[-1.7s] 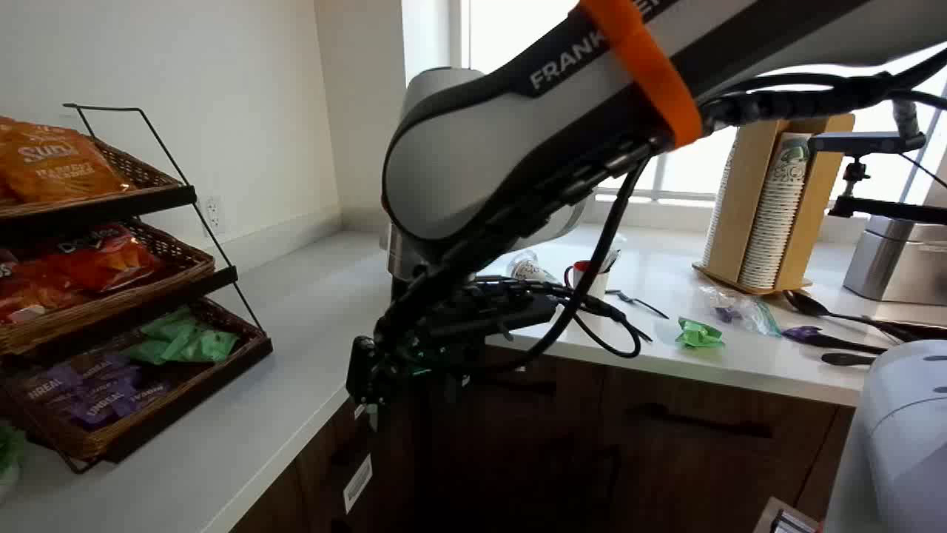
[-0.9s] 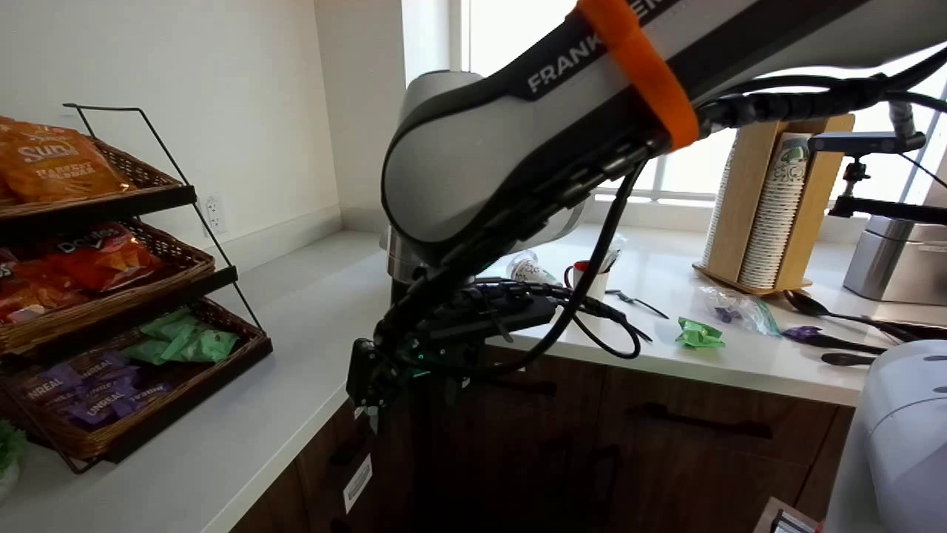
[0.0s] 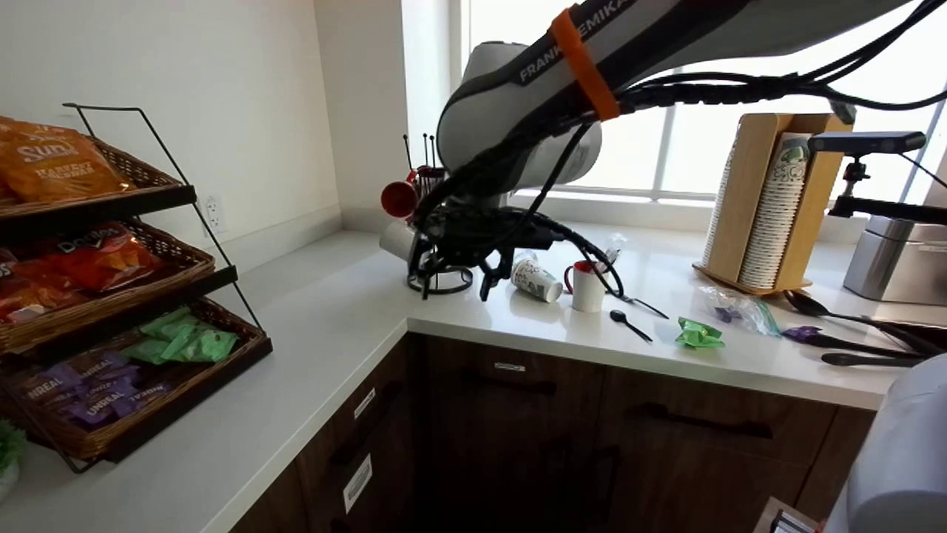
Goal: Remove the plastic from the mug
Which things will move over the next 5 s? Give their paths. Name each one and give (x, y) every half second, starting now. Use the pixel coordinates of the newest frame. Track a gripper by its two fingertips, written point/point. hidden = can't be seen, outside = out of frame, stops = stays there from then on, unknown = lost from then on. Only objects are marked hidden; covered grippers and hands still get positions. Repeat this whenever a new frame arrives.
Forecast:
clear plastic cutlery packet: (598, 268) (598, 268) (598, 268) (598, 268) (598, 268) (598, 268) (597, 262) (595, 240) (592, 218) (575, 211) (527, 237)
gripper: (480, 299)/(426, 299) (549, 251)/(504, 243) (556, 258)/(513, 249) (568, 246)/(529, 234) (595, 245)/(560, 233) (614, 252)/(581, 241) (615, 260)/(593, 253) (607, 259)/(603, 257) (606, 224)/(602, 223) (597, 191)/(594, 189) (544, 234)/(541, 232)

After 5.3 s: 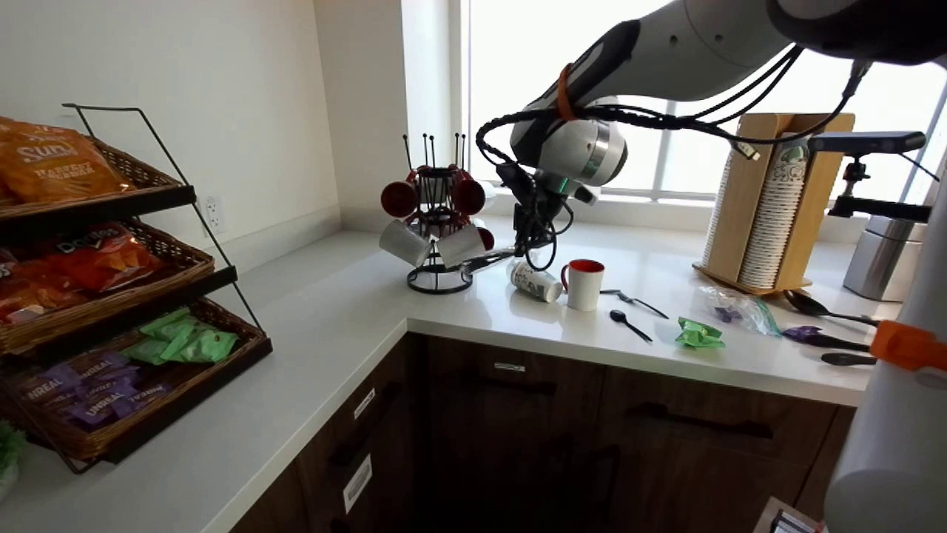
clear plastic cutlery packet: (494, 256) (486, 269) (487, 280) (490, 299) stops
gripper: (519, 257)/(516, 254) (503, 274)/(502, 271) (504, 290)/(503, 287) (511, 302)/(508, 289) (540, 288)/(523, 264) (578, 246)/(543, 229) (598, 239)/(554, 226) stops

